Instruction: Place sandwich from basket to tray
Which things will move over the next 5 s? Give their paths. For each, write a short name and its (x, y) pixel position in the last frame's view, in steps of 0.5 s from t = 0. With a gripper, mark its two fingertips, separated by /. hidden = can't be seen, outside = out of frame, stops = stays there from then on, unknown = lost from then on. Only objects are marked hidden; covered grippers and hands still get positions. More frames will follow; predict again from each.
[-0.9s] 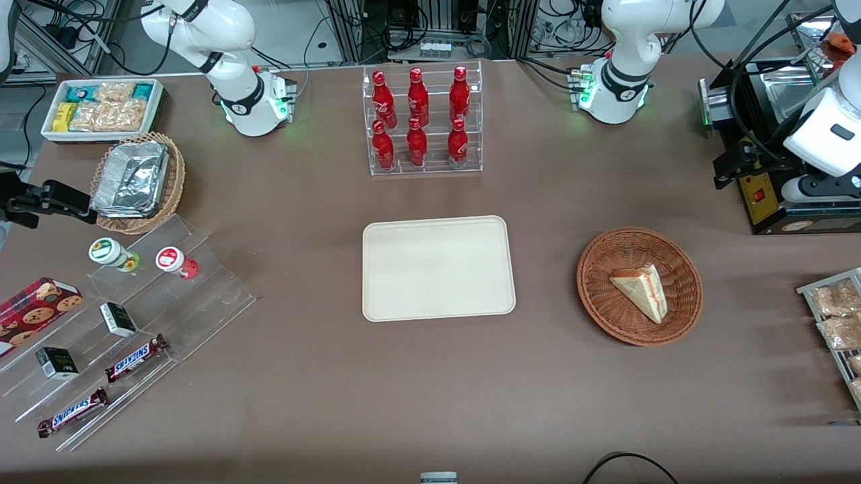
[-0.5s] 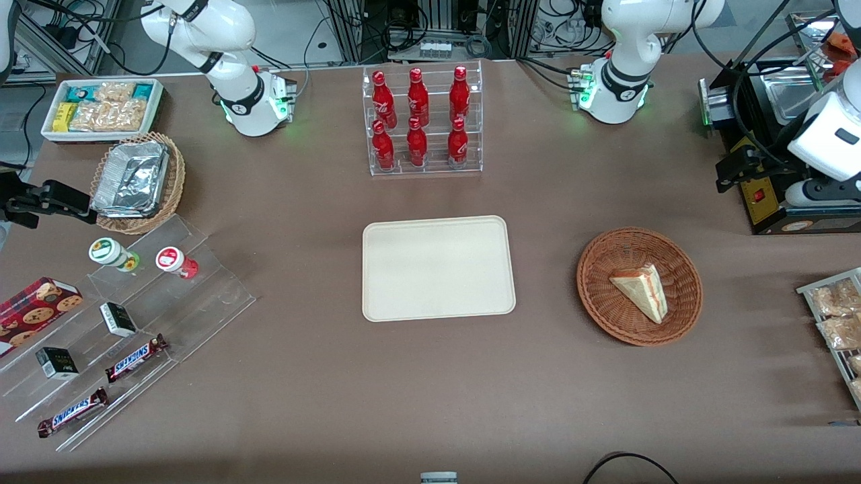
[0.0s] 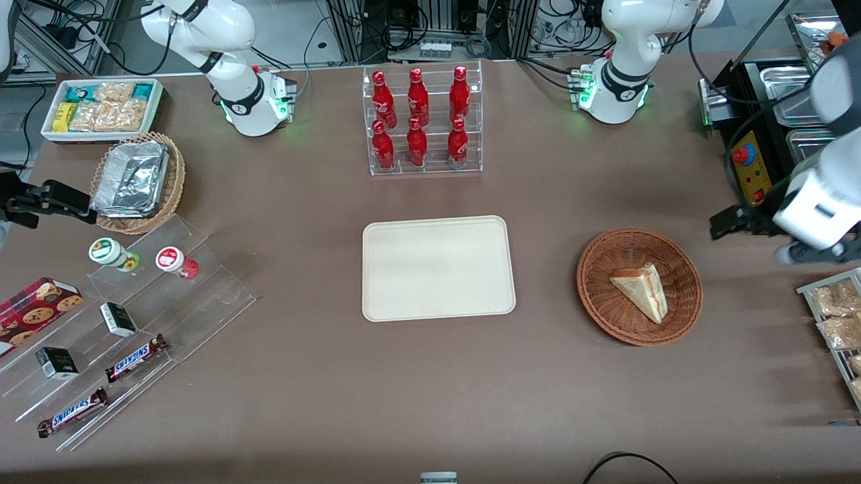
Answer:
triangular sandwich: (643, 289) (643, 289) (643, 289) (643, 289) (643, 289) (643, 289) (642, 286) (632, 283) (548, 278) (480, 270) (437, 260)
gripper: (713, 237)/(764, 233) (672, 273)/(709, 259) (655, 281)/(685, 260) (645, 288)/(671, 266) (637, 290)/(664, 269) (633, 292)/(655, 274) (640, 285)/(648, 278) (637, 274)/(643, 271) (547, 257)/(554, 256) (477, 249)/(483, 248) (433, 243)/(439, 243)

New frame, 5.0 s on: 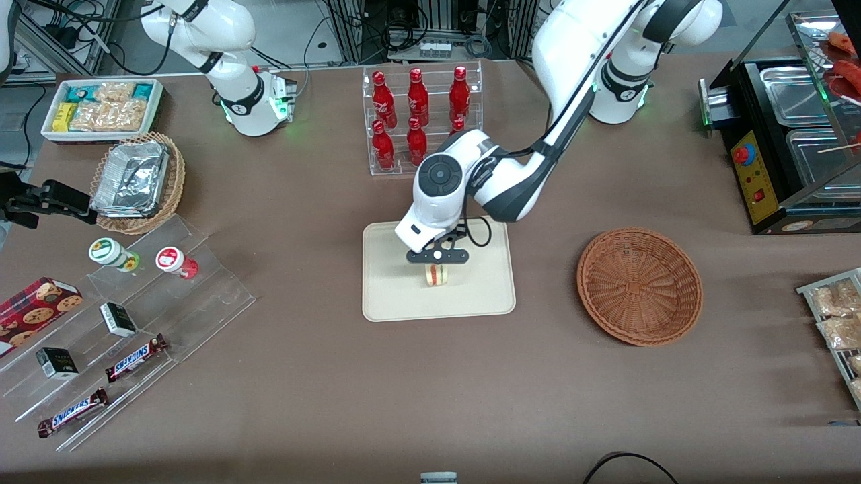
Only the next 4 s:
gripper: (433, 243)/(439, 243) (436, 247)/(442, 246) (427, 249)/(450, 248) (447, 245)/(489, 240) (548, 230)/(596, 219) (650, 212)/(702, 203) (690, 185)/(744, 178) (693, 187)/(747, 183) (700, 205)/(755, 201)

